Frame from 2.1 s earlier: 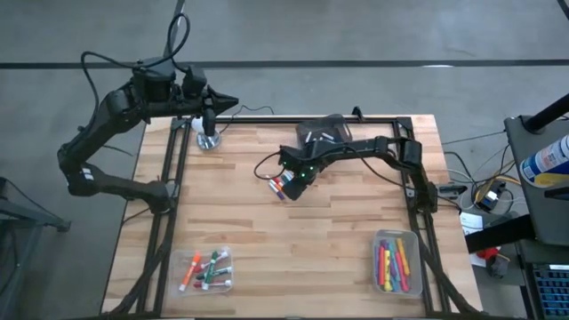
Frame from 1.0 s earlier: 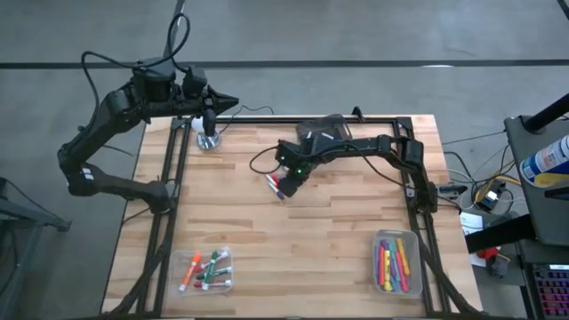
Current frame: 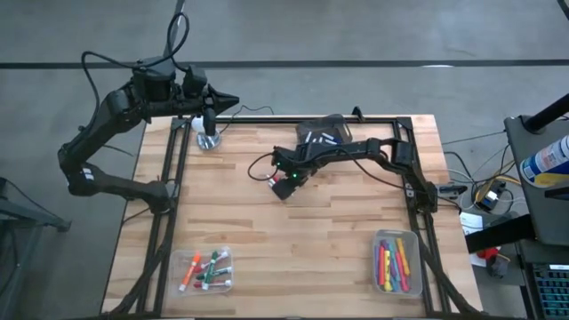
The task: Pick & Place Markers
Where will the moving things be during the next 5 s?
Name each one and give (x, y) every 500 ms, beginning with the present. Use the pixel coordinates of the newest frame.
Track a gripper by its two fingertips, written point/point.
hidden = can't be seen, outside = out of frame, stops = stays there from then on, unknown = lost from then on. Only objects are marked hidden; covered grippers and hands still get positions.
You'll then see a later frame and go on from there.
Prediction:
green-capped marker: hidden (286, 185) (283, 187) (282, 164) hidden hidden hidden hidden hidden hidden (317, 136)
orange-capped marker: (273, 183) (262, 195) stops
purple-capped marker: (276, 190) (268, 200) stops
robot's right gripper: (286, 191)/(291, 187) (288, 196)/(290, 194) (288, 194)/(288, 193) (285, 176)/(286, 175) (311, 150)/(312, 149) (317, 143)/(322, 139) (305, 162)/(312, 157) (290, 184)/(297, 179) (293, 180)/(299, 176) (295, 182)/(301, 178) (297, 183)/(299, 181)

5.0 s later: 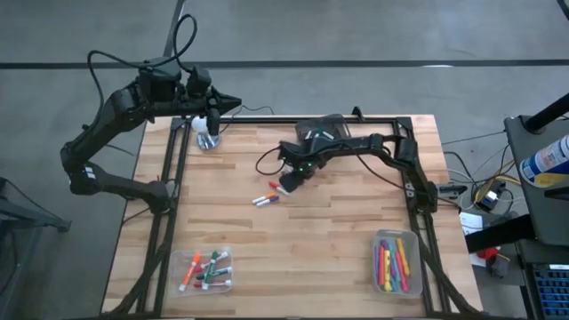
red-capped marker: (279, 189) (279, 189) (279, 189) (279, 189) (279, 189) (279, 189) (279, 189) (280, 189) (281, 189) (283, 175) (286, 159)
robot's right gripper: (297, 183)/(299, 181) (293, 186)/(294, 186) (305, 152)/(305, 151) (319, 142)/(322, 140) (305, 145)/(311, 140) (279, 166)/(281, 160) (267, 188)/(269, 181) (278, 194)/(280, 188) (279, 195)/(281, 191) (283, 195)/(283, 195) (278, 176)/(279, 176)

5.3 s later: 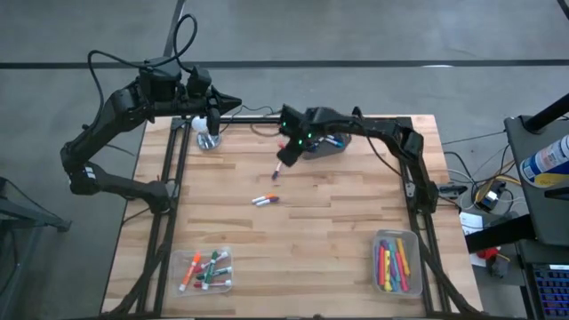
red-capped marker: (288, 149) hidden hidden (324, 143) (324, 143) hidden hidden (324, 143) stops
purple-capped marker: (277, 170) (277, 170) (277, 170) (277, 170) (277, 170) hidden hidden hidden hidden hidden (328, 140)
robot's right gripper: (290, 156)/(291, 155) (318, 133)/(318, 132) (311, 137)/(318, 133) (285, 163)/(283, 155) (274, 172)/(271, 166) (276, 174)/(274, 169) (277, 176)/(277, 173) (273, 161)/(273, 160) (307, 138)/(308, 137) (318, 137)/(318, 136) (321, 137)/(324, 134)

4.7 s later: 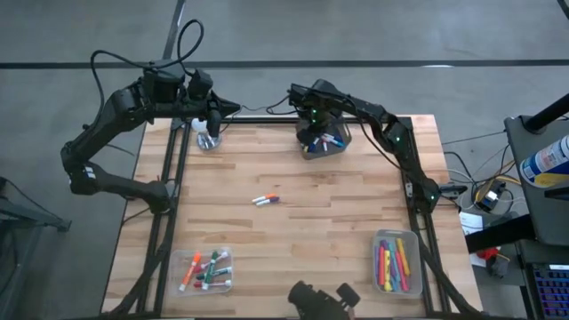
orange-capped marker: (263, 197) (263, 197) (263, 197) (263, 197) (263, 197) (263, 197) (264, 198) (264, 198) (265, 198) (262, 195) (265, 183)
robot's left gripper: (239, 106)/(239, 106) (242, 107)/(242, 108) (258, 134)/(260, 137) (267, 161)/(272, 166) (273, 171)/(277, 177) (272, 176)/(276, 182) (267, 187)/(272, 193) (259, 192)/(263, 198) (258, 192)/(262, 197) (259, 194)/(262, 200) (258, 192)/(259, 192)
robot's right gripper: (319, 137)/(320, 137) (323, 139)/(328, 134) (320, 132)/(324, 127) (336, 126)/(339, 121) (348, 173)/(346, 167) (349, 181)/(348, 175) (351, 193)/(350, 189) (349, 190)/(348, 185) (349, 193)/(349, 189) stops

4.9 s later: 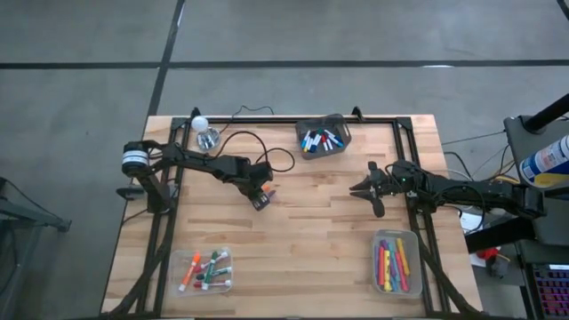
orange-capped marker: (260, 193) (284, 145) (304, 111) hidden (313, 139) stops
robot's left gripper: (258, 193)/(259, 195) (279, 165)/(280, 166) (302, 115)/(304, 115) (312, 130)/(316, 131) (311, 134)/(316, 135) (286, 178)/(290, 182) (267, 197)/(271, 201) (260, 199)/(264, 203) (282, 184)/(283, 185) (306, 143)/(307, 143) (307, 136)/(311, 137)

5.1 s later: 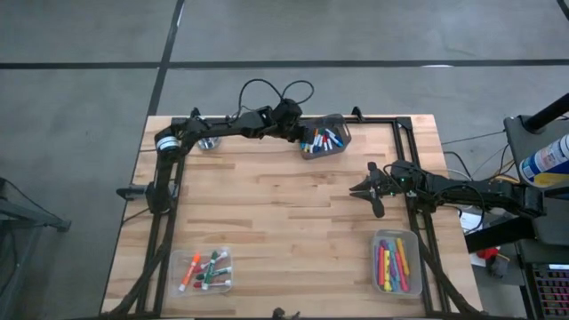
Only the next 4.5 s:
robot's left gripper: (306, 135)/(312, 135) (308, 144)/(309, 144) (291, 143)/(291, 143) (251, 156)/(251, 156) (240, 180)/(240, 180) (223, 179)/(223, 179) (225, 185)/(225, 185) (229, 191)/(229, 191) stops

